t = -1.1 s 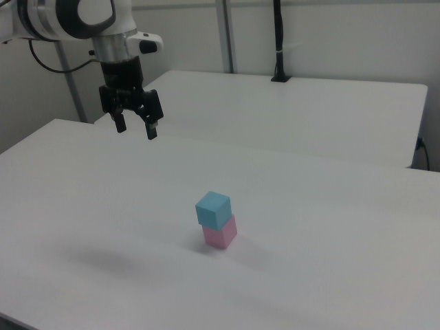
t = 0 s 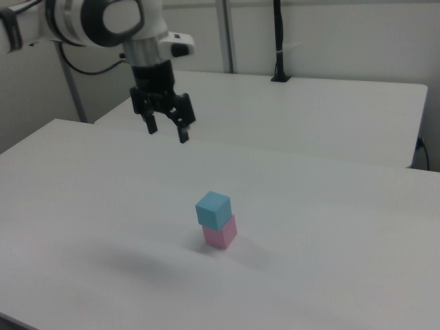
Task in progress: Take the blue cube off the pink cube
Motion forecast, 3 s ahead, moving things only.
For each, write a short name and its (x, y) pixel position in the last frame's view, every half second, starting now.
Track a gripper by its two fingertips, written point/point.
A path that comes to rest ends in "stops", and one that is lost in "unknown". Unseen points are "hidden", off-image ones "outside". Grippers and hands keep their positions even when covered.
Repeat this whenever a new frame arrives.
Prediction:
blue cube: (214, 210) (214, 210) (214, 210) (243, 234) (283, 265) (309, 287) (309, 289)
gripper: (186, 142)/(157, 134) (227, 190)/(197, 181) (226, 209)/(198, 202) (222, 212)/(204, 207) (281, 232)/(259, 229) (328, 300)/(303, 296) (313, 267)/(275, 257)

